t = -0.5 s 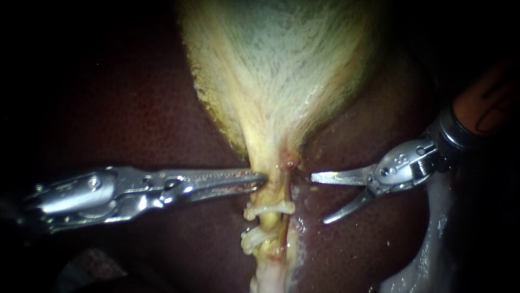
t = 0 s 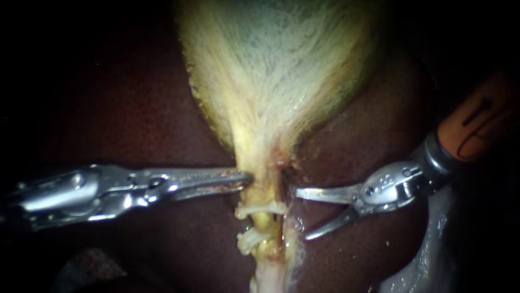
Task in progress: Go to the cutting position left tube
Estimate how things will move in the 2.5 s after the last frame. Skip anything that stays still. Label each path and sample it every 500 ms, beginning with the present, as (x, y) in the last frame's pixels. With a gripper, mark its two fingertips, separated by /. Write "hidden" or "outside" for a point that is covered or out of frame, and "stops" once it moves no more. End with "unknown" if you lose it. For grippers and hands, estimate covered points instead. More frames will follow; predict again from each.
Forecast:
yellow tube with white clips: (262, 218) (240, 212) (239, 220) stops
thin reddish tube: (280, 208) (262, 207) (262, 212) (264, 212) stops
left gripper: (253, 177)/(250, 182) (211, 161)/(208, 168) (214, 177)/(211, 182) (221, 176)/(217, 182) (227, 175)/(223, 181) (232, 174)/(228, 181)
right gripper: (296, 193)/(305, 238) (249, 224)/(257, 265) (248, 215)/(256, 254) (232, 218)/(240, 257) (216, 221)/(224, 260) (203, 224)/(211, 263)

